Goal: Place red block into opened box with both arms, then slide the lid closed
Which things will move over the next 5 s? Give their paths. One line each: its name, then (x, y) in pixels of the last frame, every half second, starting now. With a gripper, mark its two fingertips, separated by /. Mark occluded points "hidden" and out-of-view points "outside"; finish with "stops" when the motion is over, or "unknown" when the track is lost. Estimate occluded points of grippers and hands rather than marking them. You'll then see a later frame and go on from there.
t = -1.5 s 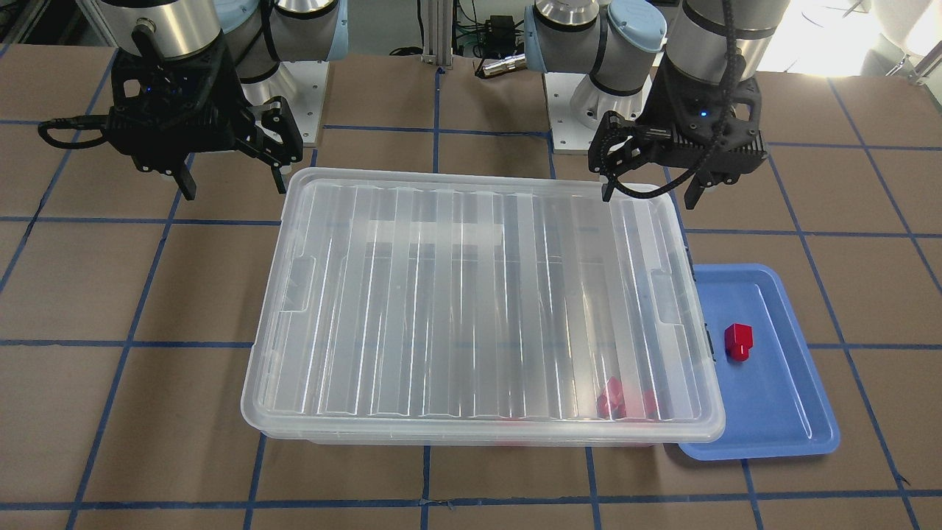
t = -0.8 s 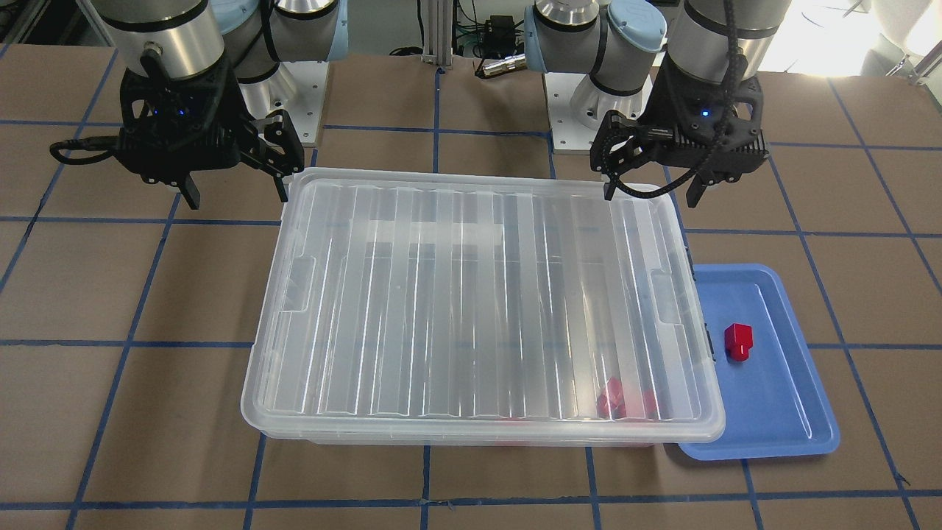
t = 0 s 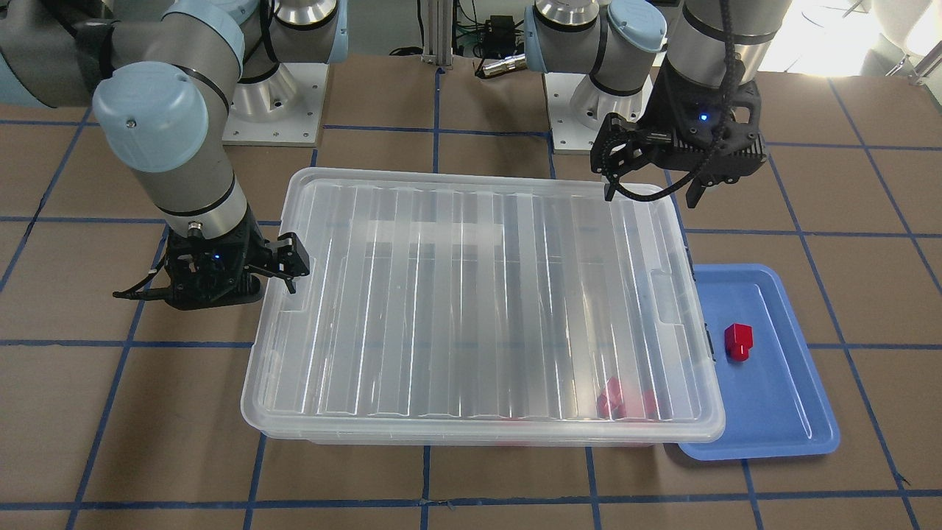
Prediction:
clear plastic lid: (480, 300) (436, 300) (393, 300) (349, 300) (339, 300) (331, 300) stops
red block: (739, 342) (739, 342) (739, 342) (739, 342) (739, 343) (740, 345) (750, 341) (750, 325) (696, 297) (637, 293) (605, 301)
robot's left gripper: (686, 204)/(611, 197) (777, 233)/(707, 228) (825, 284)/(761, 273) (813, 324)/(758, 308) (779, 334)/(729, 320) (766, 344)/(723, 332) (753, 344)/(734, 339) (788, 318)/(768, 313) (733, 280)/(709, 277) (637, 289)/(615, 286) (610, 294)/(590, 291)
robot's right gripper: (290, 286)/(222, 295) (259, 289)/(192, 299) (189, 299)/(119, 309) (145, 298)/(73, 308) (123, 295)/(50, 306) (119, 292)/(45, 302) (115, 245)/(30, 251) (208, 199)/(124, 198) (255, 197)/(174, 196) stops

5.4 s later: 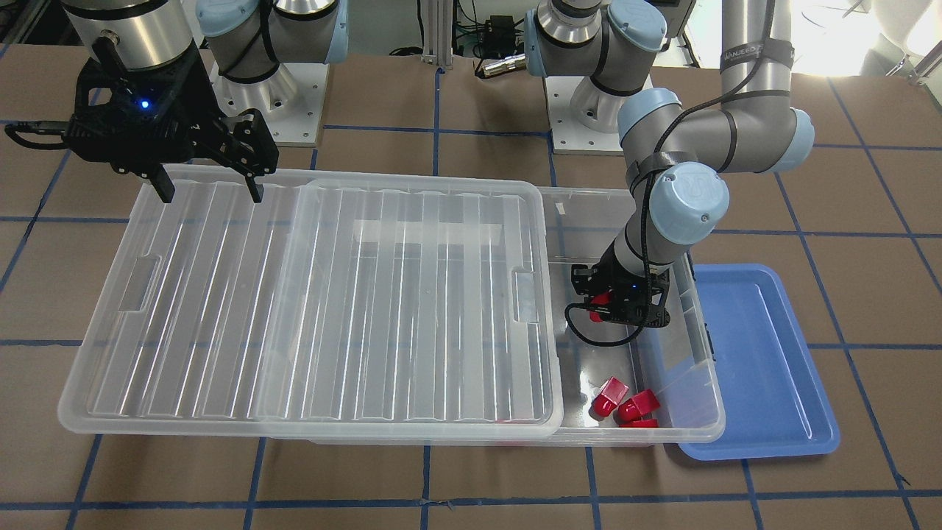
clear plastic lid: (327, 300) (327, 300) (327, 300) (327, 300) (327, 300) (330, 300) (335, 300) (356, 300) (412, 300) (453, 300) (473, 300)
robot's left gripper: (606, 302)/(587, 300) (606, 303)/(586, 301) (639, 298)/(586, 293) (685, 249)/(619, 243) (706, 199)/(633, 190) (695, 190)/(622, 181) (709, 183)/(633, 176) stops
robot's right gripper: (256, 198)/(175, 197) (256, 198)/(175, 197) (256, 198)/(175, 197) (254, 198)/(172, 198) (157, 218)/(72, 224) (76, 251)/outside (96, 277)/(25, 284) (134, 281)/(67, 284) (199, 280)/(132, 282) (243, 276)/(178, 280) (252, 275)/(185, 280)

